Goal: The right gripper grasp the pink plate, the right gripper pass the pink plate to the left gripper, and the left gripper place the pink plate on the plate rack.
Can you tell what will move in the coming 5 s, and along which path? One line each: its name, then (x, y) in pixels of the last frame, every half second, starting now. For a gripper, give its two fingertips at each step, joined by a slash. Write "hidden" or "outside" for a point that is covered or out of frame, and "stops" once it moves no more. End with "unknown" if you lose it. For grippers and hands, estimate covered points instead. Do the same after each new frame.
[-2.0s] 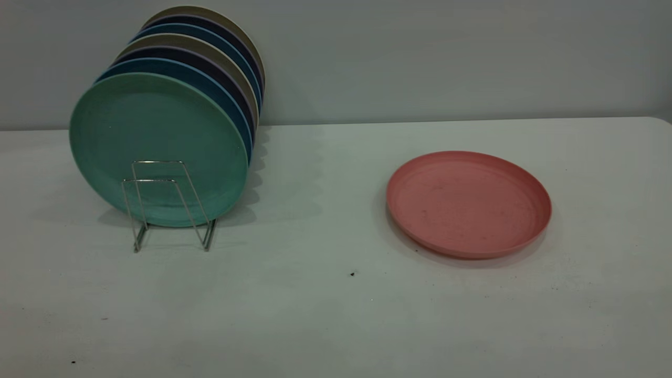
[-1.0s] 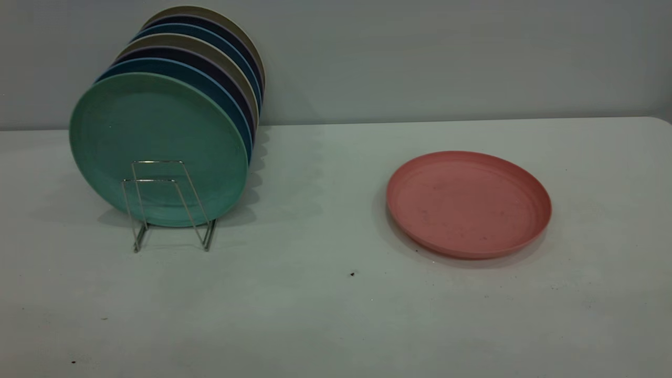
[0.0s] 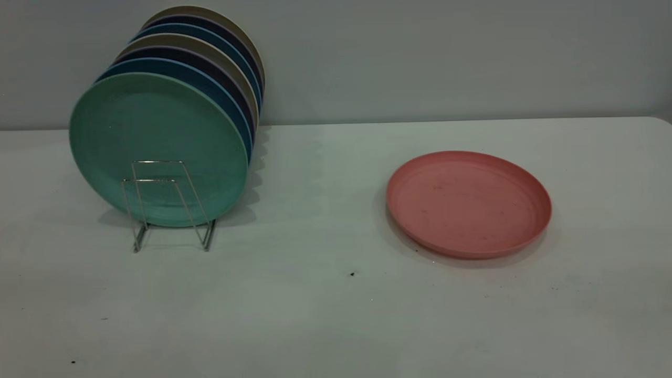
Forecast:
pink plate: (468, 204) (468, 204) (468, 204) (468, 204) (468, 204) (468, 204) (467, 204) (447, 206) (428, 209) (408, 210) (384, 196)
robot's left gripper: outside outside outside (110, 53)/(147, 53) (188, 126)/(223, 122) (253, 138)/(286, 128) (311, 145)/(345, 139) (311, 147)/(346, 142) (310, 150)/(344, 141) (293, 150)/(327, 141) (303, 170)/(334, 162)
robot's right gripper: outside outside (657, 35)/outside (627, 56)/(666, 63) (551, 127)/(585, 136) (553, 161)/(579, 175) (542, 199)/(564, 212) (517, 215)/(521, 218) (488, 189)/(489, 189) (479, 188)/(480, 188) (446, 179)/(447, 179)

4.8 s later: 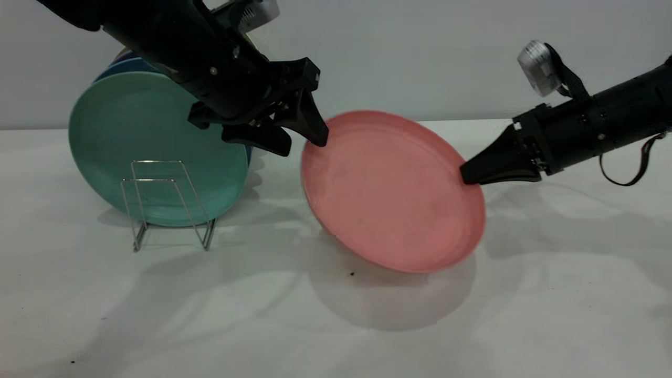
pink plate: (393, 191) (375, 202) (360, 194) (211, 120) (111, 71) (113, 74) (99, 83) (87, 81) (101, 86) (102, 81) (103, 75)
robot's left gripper: (291, 148)/(325, 138) (314, 170)/(323, 168) (311, 152)/(315, 151) outside outside outside/(124, 2) (112, 3)/(110, 9) (97, 6)/(96, 13) (118, 6)/(116, 13) (124, 21)/(122, 27) outside/(114, 3)
robot's right gripper: (466, 176)/(467, 177) (443, 178)/(444, 179) (452, 48)/(465, 62) outside outside outside outside outside outside outside outside

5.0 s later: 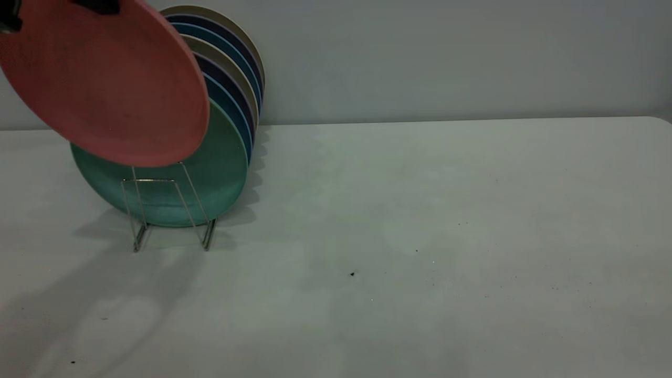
pink plate: (103, 75) (106, 83) (111, 95) (125, 127) (141, 156) (148, 168) stops
robot's left gripper: outside/(114, 5) (117, 16)/(116, 23) (122, 20)/(121, 27) (137, 61)/(135, 68) (143, 73)/(141, 91) (142, 60)/(139, 94) outside outside outside outside outside

